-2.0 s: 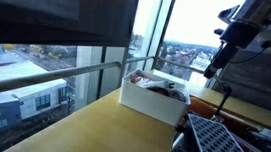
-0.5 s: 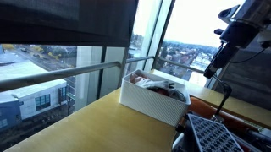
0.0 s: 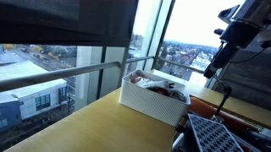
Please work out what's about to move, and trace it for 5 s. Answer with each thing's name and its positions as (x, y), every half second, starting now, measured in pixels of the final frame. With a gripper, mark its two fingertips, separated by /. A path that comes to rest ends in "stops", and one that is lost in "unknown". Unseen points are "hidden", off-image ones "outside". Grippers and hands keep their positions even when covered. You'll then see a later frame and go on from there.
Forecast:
gripper: (207, 73)/(206, 77) (197, 59)/(193, 60) (178, 53)/(168, 52) (172, 70)/(160, 70) (166, 88)/(154, 87) (164, 94)/(154, 93) (164, 82)/(160, 81) (168, 71)/(166, 70) (167, 78)/(158, 76) (169, 93)/(157, 92) (166, 97)/(161, 96)

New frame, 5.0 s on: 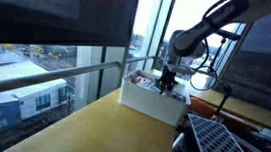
white towel with stitched edge: (153, 88) (154, 83) (154, 67) (155, 62) (156, 65) (147, 82) (136, 103) (127, 122) (122, 133) stops
red plush radish with green leaves: (162, 95) (163, 85) (168, 51) (177, 28) (187, 16) (178, 37) (166, 71) (154, 107) (148, 128) stops
gripper: (166, 97)/(161, 96) (165, 83)/(162, 82) (167, 46)/(165, 45) (176, 7)/(174, 4) outside (175, 35)/(172, 33) (168, 53)/(160, 48) (173, 51)/(157, 42) (171, 54)/(158, 49) (166, 74)/(154, 72) (161, 91)/(149, 91)

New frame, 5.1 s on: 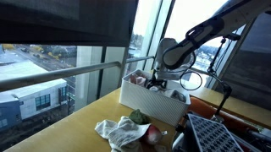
cream waffle towel: (170, 95) (169, 95) (168, 92) (164, 81) (158, 61) (159, 44) (168, 29) (198, 24) (189, 23) (157, 30) (158, 54)
peach cloth: (140, 81) (140, 82) (141, 81) (142, 70) (144, 42) (146, 21) (147, 7) hidden hidden (127, 12) (133, 33)
dark blue garment: hidden hidden hidden hidden hidden (142, 69) (145, 57) (125, 57) (104, 72) (103, 87) (107, 102)
gripper: (160, 94)/(148, 93) (157, 96)/(147, 96) (154, 92)/(151, 92) (156, 70)/(154, 69) (159, 35)/(157, 33) outside outside outside outside outside outside

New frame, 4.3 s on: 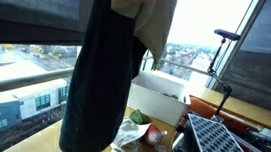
cream waffle towel: (156, 19) (158, 43) (159, 66) (160, 90) (148, 107) (129, 132) stops
peach cloth: (125, 2) (130, 23) (136, 44) (140, 66) (124, 100) (104, 126) stops
dark blue garment: (102, 80) (105, 95) (109, 110) (112, 125) (101, 135) (91, 137) stops
gripper: outside outside outside (162, 40)/(159, 37) (150, 54)/(147, 53) (153, 60)/(140, 56) (159, 58)/(144, 54) (168, 71)/(155, 70) (176, 88)/(162, 88) (177, 98)/(164, 99) (174, 103)/(163, 103)

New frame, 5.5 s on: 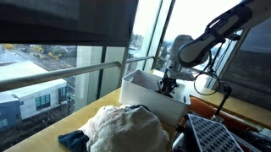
brown plush animal: (164, 94) (158, 67) (157, 30) hidden hidden (142, 41) (139, 96) (138, 104) stops
purple checkered cloth: hidden (163, 88) (155, 73) (146, 89) (141, 96) stops
bright pink cloth: hidden (150, 87) (132, 77) stops
gripper: (165, 97)/(162, 97) (161, 67)/(160, 67) (160, 25)/(158, 24) outside outside (147, 34)/(145, 33) (144, 96)/(142, 96) (143, 92)/(136, 92) (163, 57)/(152, 52) (167, 56)/(158, 52) (155, 76)/(146, 74)

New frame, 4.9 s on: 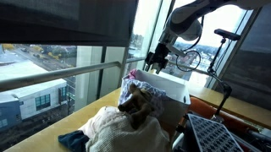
purple checkered cloth: (141, 96) (141, 96) (141, 97) (141, 97) (141, 98) (142, 96) (142, 87) (143, 75) (144, 79) (144, 92) (145, 105)
bright pink cloth: (133, 76) (133, 76) (133, 77) (133, 77) (133, 78) (133, 78) hidden hidden hidden hidden (133, 81)
gripper: (157, 74)/(147, 72) (151, 88)/(141, 87) (147, 94)/(137, 94) (145, 102)/(137, 103) (143, 101)/(140, 101) (144, 88)/(143, 88) (146, 66)/(146, 66) (144, 44)/(144, 43) (150, 13)/(149, 12) (167, 46)/(166, 46) (157, 57)/(156, 57)

